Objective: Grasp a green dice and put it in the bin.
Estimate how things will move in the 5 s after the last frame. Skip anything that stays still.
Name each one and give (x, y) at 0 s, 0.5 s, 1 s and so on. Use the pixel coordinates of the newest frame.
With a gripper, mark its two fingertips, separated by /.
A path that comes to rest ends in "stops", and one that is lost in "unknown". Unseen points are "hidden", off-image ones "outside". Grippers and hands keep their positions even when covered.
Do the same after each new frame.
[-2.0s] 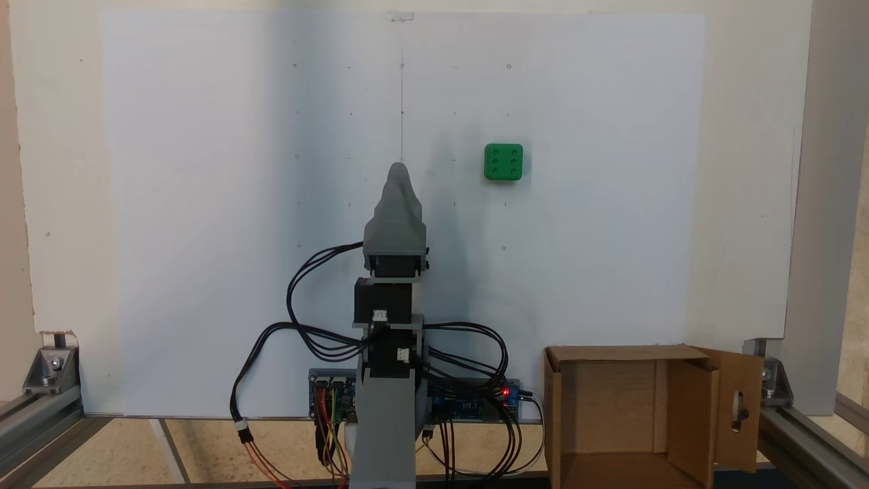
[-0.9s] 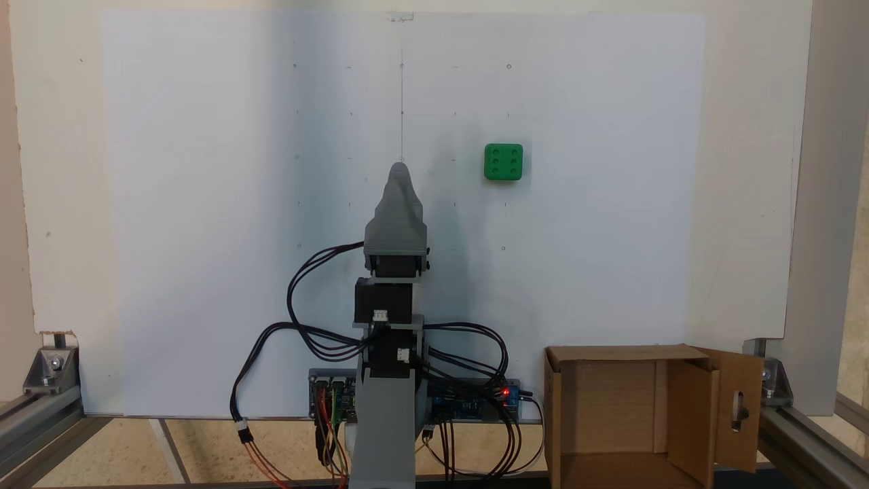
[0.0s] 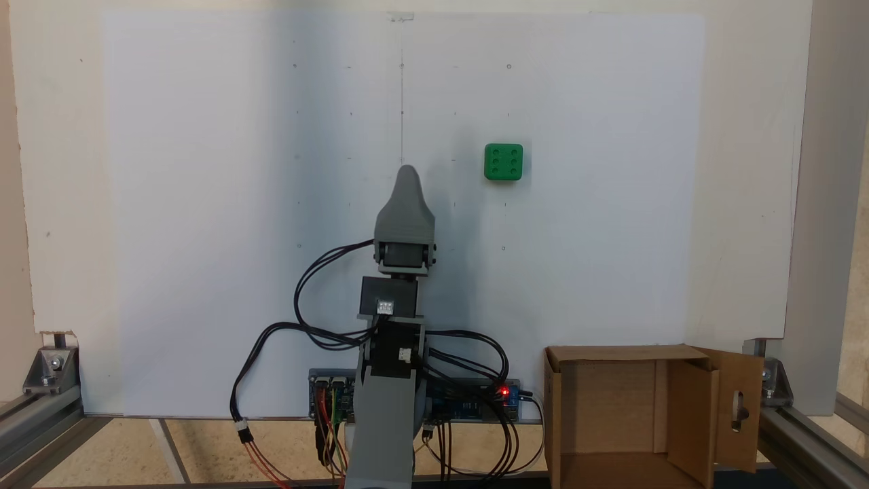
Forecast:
gripper: (402, 163)/(404, 169) (468, 129)/(455, 160) (488, 180)/(460, 228) (508, 178)/(489, 235) (515, 154)/(506, 213) (522, 122)/(517, 182) (516, 117)/(513, 177) (510, 115)/(509, 175) (505, 116)/(505, 174) (504, 112)/(504, 169) (508, 110)/(504, 166)

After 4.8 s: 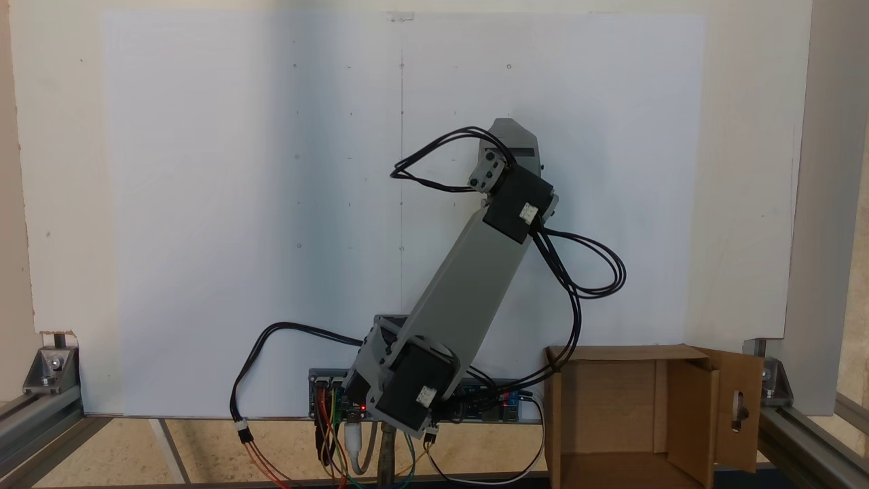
green dice: hidden hidden hidden hidden hidden hidden hidden hidden hidden (588, 382) (627, 410)
gripper: (506, 110)/(504, 166) (507, 110)/(503, 166) (508, 110)/(504, 165) (512, 109)/(505, 164) (511, 106)/(504, 159) (508, 105)/(502, 157) (507, 124)/(503, 156) (509, 141)/(505, 168) (550, 195)/(537, 220) (637, 372)/(608, 378) (678, 410)/(649, 411)

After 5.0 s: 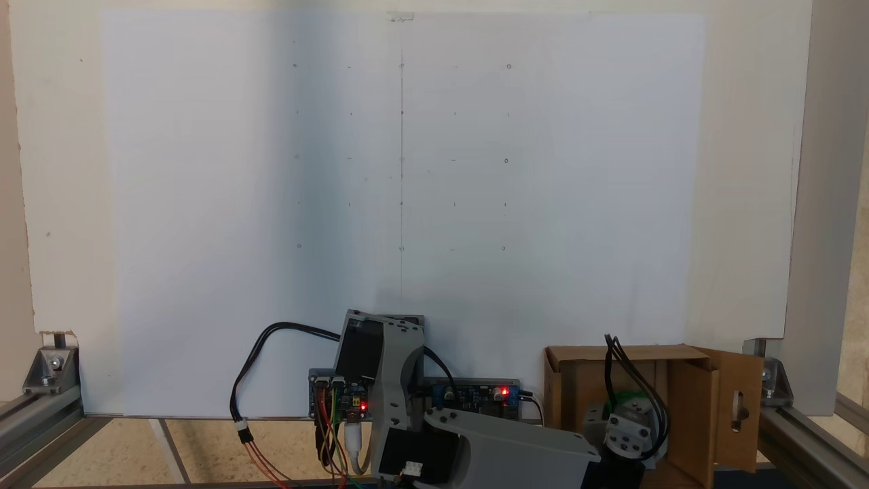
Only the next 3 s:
gripper: (678, 410)/(649, 411) (733, 414)/(676, 413) (684, 156)/(638, 183) (381, 84)/(393, 126) (388, 122)/(398, 151) (398, 145)/(409, 150) (394, 162)/(404, 171)

